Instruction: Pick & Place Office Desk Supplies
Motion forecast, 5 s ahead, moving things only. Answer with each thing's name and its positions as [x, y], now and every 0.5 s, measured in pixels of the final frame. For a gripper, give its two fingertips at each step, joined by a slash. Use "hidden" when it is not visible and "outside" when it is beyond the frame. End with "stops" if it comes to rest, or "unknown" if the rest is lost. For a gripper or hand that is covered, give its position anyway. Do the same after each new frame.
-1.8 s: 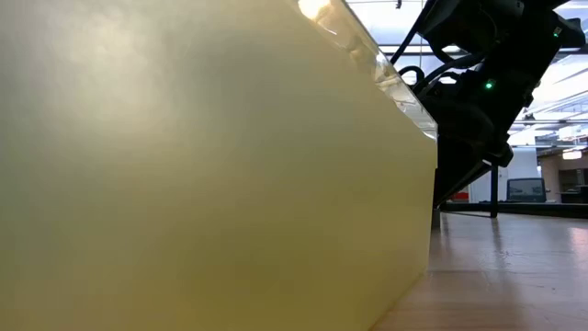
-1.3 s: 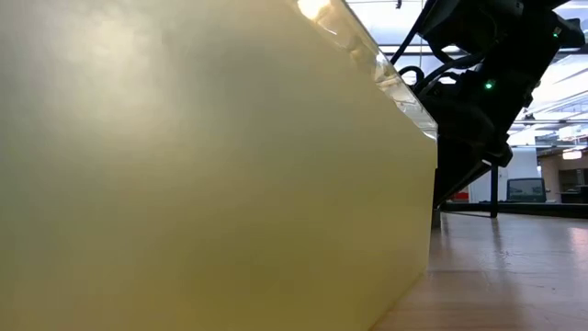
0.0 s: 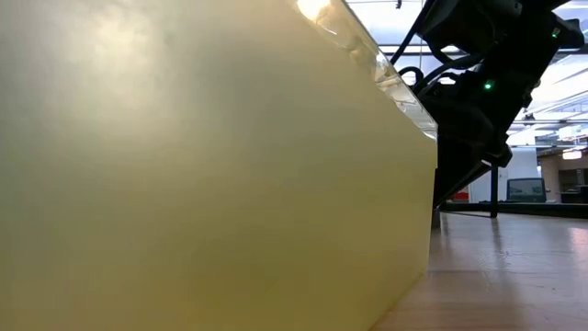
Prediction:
robot's left gripper: [336, 222]/[379, 176] [342, 216]/[383, 170] [341, 218]/[383, 172] [340, 220]/[382, 174] [345, 211]/[385, 166] stops
robot's right gripper: [432, 207]/[434, 207] [430, 207]/[433, 206] [433, 209]/[436, 209] [437, 212]/[439, 212] [438, 213]/[440, 213] [437, 213]/[439, 213] [424, 209]/[427, 209] [418, 205]/[421, 206] stops

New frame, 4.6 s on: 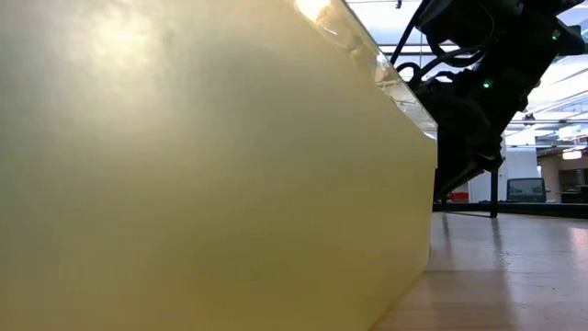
robot's left gripper: [348, 210]/[389, 166] [348, 210]/[389, 166] [348, 210]/[389, 166] [348, 210]/[389, 165] [353, 203]/[380, 175] [359, 197]/[373, 182] [359, 197]/[373, 182] [358, 199]/[372, 184] [357, 199]/[372, 184] [359, 191]/[373, 177] [361, 108]/[372, 91]
robot's right gripper: [417, 203]/[419, 204] [416, 203]/[419, 203] [416, 203]/[419, 203] [416, 203]/[418, 203] [416, 202]/[418, 203] [415, 202]/[418, 202] [416, 200]/[419, 201] [435, 167]/[437, 168] [476, 121]/[478, 123] [484, 120]/[485, 123] [485, 122]/[486, 124]

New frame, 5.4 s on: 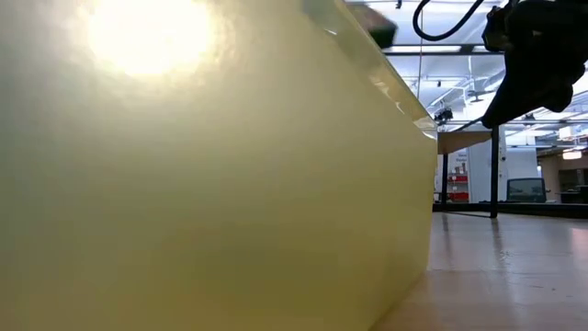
translucent yellow plastic bin: [207, 165] [207, 165] [207, 165] [207, 165] [207, 165] [190, 153] [203, 165] stops
small dark green box: [366, 27] hidden hidden hidden hidden hidden [351, 22] [354, 19] [355, 36] hidden hidden
robot's left gripper: [336, 27]/[344, 8] outside outside outside outside [262, 42]/[246, 21] outside outside [297, 55]/[283, 28] [312, 35]/outside [325, 30]/outside

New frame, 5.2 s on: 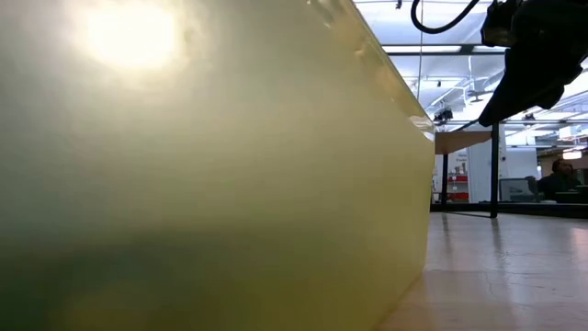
robot's left gripper: [322, 60]/[334, 12] [301, 108]/[315, 90] [292, 117]/[311, 94] [264, 149]/[285, 133] [250, 173]/[269, 161] [275, 158]/[288, 144] [249, 193]/[263, 181] [257, 187]/[271, 174] [260, 190]/[274, 177] [270, 202]/[285, 189] [270, 204]/[285, 191]
robot's right gripper: [483, 121]/[483, 123] [483, 121]/[483, 123] [483, 121]/[483, 123] [483, 121]/[483, 123] [481, 119]/[481, 121] [399, 83]/[400, 85] [333, 152]/[334, 154] [314, 200]/[316, 200] [315, 200]/[316, 201] [322, 209]/[324, 210] [319, 206]/[321, 206]

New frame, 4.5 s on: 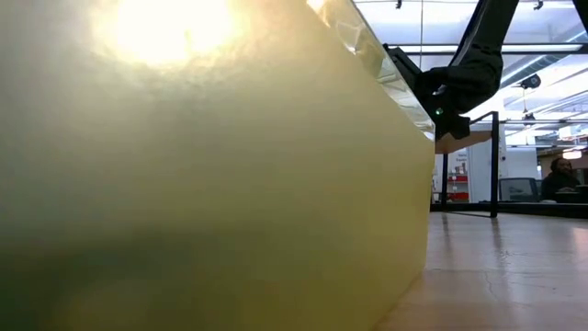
robot's left gripper: [270, 202]/[285, 189] [270, 204]/[285, 191] [275, 214]/[291, 202] [275, 214]/[291, 202] [277, 214]/[293, 201] [293, 212]/[308, 198] [294, 212]/[308, 198] [296, 209]/[305, 201] stops
robot's right gripper: [322, 209]/[324, 210] [319, 206]/[321, 206] [320, 212]/[322, 212] [324, 229]/[326, 229] [331, 222]/[333, 222] [329, 220]/[331, 220] [328, 219]/[330, 219] [327, 214]/[328, 215] [330, 171]/[331, 172] [371, 152]/[371, 153] [417, 94]/[414, 97]

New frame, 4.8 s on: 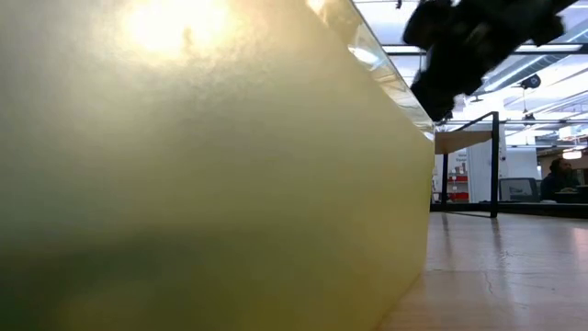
robot's left gripper: [299, 206]/[303, 202] [300, 205]/[303, 201] [308, 157]/[311, 153] [266, 33]/[265, 29] [260, 24]/[258, 19] [255, 56]/[257, 50] [247, 17]/[252, 9] [193, 55]/[201, 47] [228, 57]/[237, 47] [217, 82]/[241, 59] [225, 75]/[250, 51]
robot's right gripper: [396, 117]/[394, 120] [436, 97]/[434, 100] [450, 112]/[447, 115] stops

